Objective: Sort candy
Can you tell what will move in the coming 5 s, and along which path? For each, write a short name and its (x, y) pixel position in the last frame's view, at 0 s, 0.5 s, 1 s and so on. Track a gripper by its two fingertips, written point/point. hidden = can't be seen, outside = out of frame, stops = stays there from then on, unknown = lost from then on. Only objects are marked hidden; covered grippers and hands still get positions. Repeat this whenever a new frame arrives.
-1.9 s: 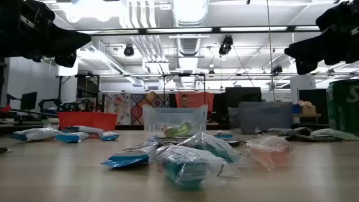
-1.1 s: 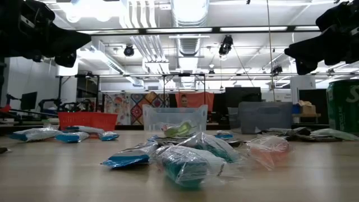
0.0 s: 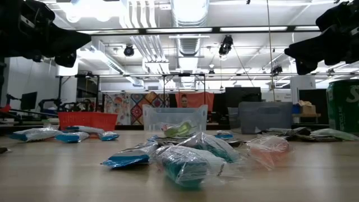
dark brown candy packet: (294, 133) (294, 133) (294, 133) (294, 133) (294, 133) (294, 133) (294, 133) (294, 133) (294, 133) (294, 134) (287, 127)
robot's left gripper: (89, 39)/(89, 39) (89, 39)/(89, 39) (89, 39)/(89, 39) (84, 12)/(84, 12) (99, 13)/(99, 13) (112, 9)/(112, 9) (122, 26)/(122, 26) (131, 30)/(131, 30) (134, 25)/(133, 25) (137, 33)/(137, 32) (138, 30)/(138, 30)
robot's right gripper: (288, 60)/(285, 62) (288, 60)/(285, 62) (288, 60)/(285, 62) (289, 54)/(286, 59) (280, 48)/(279, 53) (280, 57)/(280, 61) (269, 56)/(268, 60) (271, 83)/(270, 85) (295, 102)/(287, 104) (305, 131)/(297, 130) (297, 136)/(296, 136)

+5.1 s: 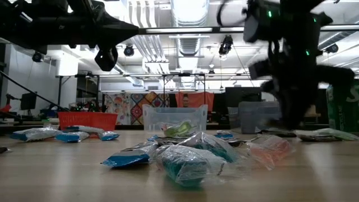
dark brown candy packet: (285, 124) (211, 76) (186, 87) (170, 126) (170, 126) (170, 126) hidden hidden (170, 126) stops
green candy in clear wrapper: (179, 130) (179, 130) (179, 130) (179, 130) (179, 130) (179, 130) (180, 129) (176, 120) (146, 86) (90, 85) hidden
robot's left gripper: (138, 30)/(138, 30) (138, 31)/(138, 31) (141, 46)/(141, 46) (143, 46)/(143, 45) (154, 50)/(153, 49) (169, 103)/(166, 99) (173, 129)/(172, 129) (174, 119)/(174, 119) (133, 87)/(133, 87) (84, 93)/(84, 93) (82, 95)/(84, 95)
robot's right gripper: (289, 127)/(288, 127) (207, 74)/(207, 74) (187, 92)/(187, 92) (182, 100)/(187, 99) (188, 67)/(192, 71) (200, 43)/(203, 49) (204, 43)/(207, 49) (210, 55)/(212, 60) (211, 64)/(214, 69) (204, 57)/(207, 62) (204, 56)/(207, 62)

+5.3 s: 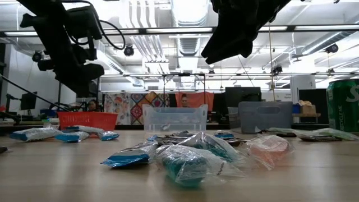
flat dark candy packet: (320, 138) (320, 138) (320, 138) (319, 138) (319, 138) (311, 138) (293, 138) (286, 139) (286, 139) (286, 139) (282, 139)
robot's left gripper: (81, 93)/(86, 95) (107, 82)/(110, 82) (116, 71)/(118, 69) (116, 71)/(118, 69) (117, 70)/(119, 68) (119, 68)/(121, 66) (121, 64)/(123, 62) (121, 57)/(122, 53) (126, 48)/(126, 43) stops
robot's right gripper: (204, 56)/(207, 62) (247, 76)/(249, 85) (328, 106)/(315, 106) (327, 133)/(313, 130) (321, 144)/(309, 141) (308, 141)/(308, 141) (256, 106)/(256, 106) (255, 110)/(255, 110) (274, 123)/(271, 123) (275, 128)/(268, 127) (279, 154)/(272, 150)

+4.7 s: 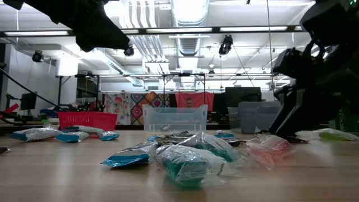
flat dark candy packet: (286, 139) (279, 139) (275, 137) (249, 111) (222, 98) (196, 89) (188, 102) (184, 121) (182, 128) stops
robot's left gripper: (127, 46)/(127, 42) (127, 46)/(128, 41) (127, 46)/(128, 41) (128, 44)/(129, 39) (132, 36)/(133, 31) (131, 38)/(132, 34) (126, 48)/(127, 43) (94, 84)/(97, 80) (57, 112)/(61, 111) (41, 113)/(47, 114) (35, 131)/(42, 136)
robot's right gripper: (279, 135)/(272, 133) (282, 162)/(276, 158) (273, 149)/(273, 149) (246, 109)/(246, 109) (200, 64)/(200, 64) (190, 82)/(190, 82) (181, 94)/(185, 94) (183, 76)/(186, 77) stops

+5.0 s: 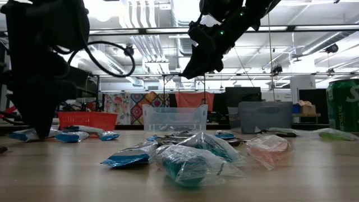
silver and blue candy bar: (36, 134) (44, 113) (88, 38) (121, 24) (137, 38) (153, 41) (159, 40) (165, 40) (191, 64) (230, 104) (254, 127)
robot's left gripper: (35, 131)/(42, 136) (38, 123)/(39, 124) (99, 23)/(99, 21) (119, 39)/(120, 39) (143, 41)/(144, 41) (159, 42)/(160, 42) (159, 40)/(161, 40) (160, 35)/(164, 34) (149, 30)/(155, 25) (137, 26)/(142, 19) (116, 64)/(116, 56)
robot's right gripper: (185, 76)/(187, 78) (184, 75)/(187, 77) (174, 63)/(175, 67) (169, 50)/(171, 55) (157, 25)/(163, 36) (154, 23)/(159, 35) (155, 25)/(159, 34) (156, 27)/(156, 28) (222, 71)/(223, 71) (253, 92)/(259, 91) (235, 74)/(243, 76)

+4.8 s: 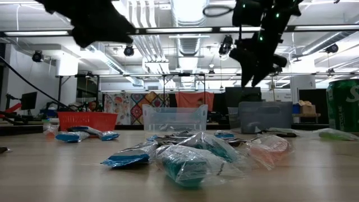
silver and blue candy bar: (72, 136) (72, 136) (72, 136) (74, 125) (76, 113) (86, 96) (129, 62) (167, 37) (177, 46) (182, 47) (225, 71)
robot's left gripper: (130, 42)/(133, 34) (74, 103)/(79, 96) (66, 131)/(76, 130) (73, 138)/(82, 139) (72, 132)/(73, 132) (72, 98)/(72, 98) (126, 46)/(126, 46) (166, 43)/(166, 43) (174, 46)/(174, 46) (173, 47)/(174, 46) (155, 55)/(159, 51)
robot's right gripper: (244, 85)/(252, 85) (232, 63)/(239, 68) (229, 59)/(236, 64) (229, 59)/(236, 64) (229, 59)/(236, 64) (231, 63)/(237, 67) (218, 58)/(224, 65) (190, 23)/(193, 37) (172, 29)/(177, 42) (173, 40)/(174, 41) (218, 69)/(219, 69)

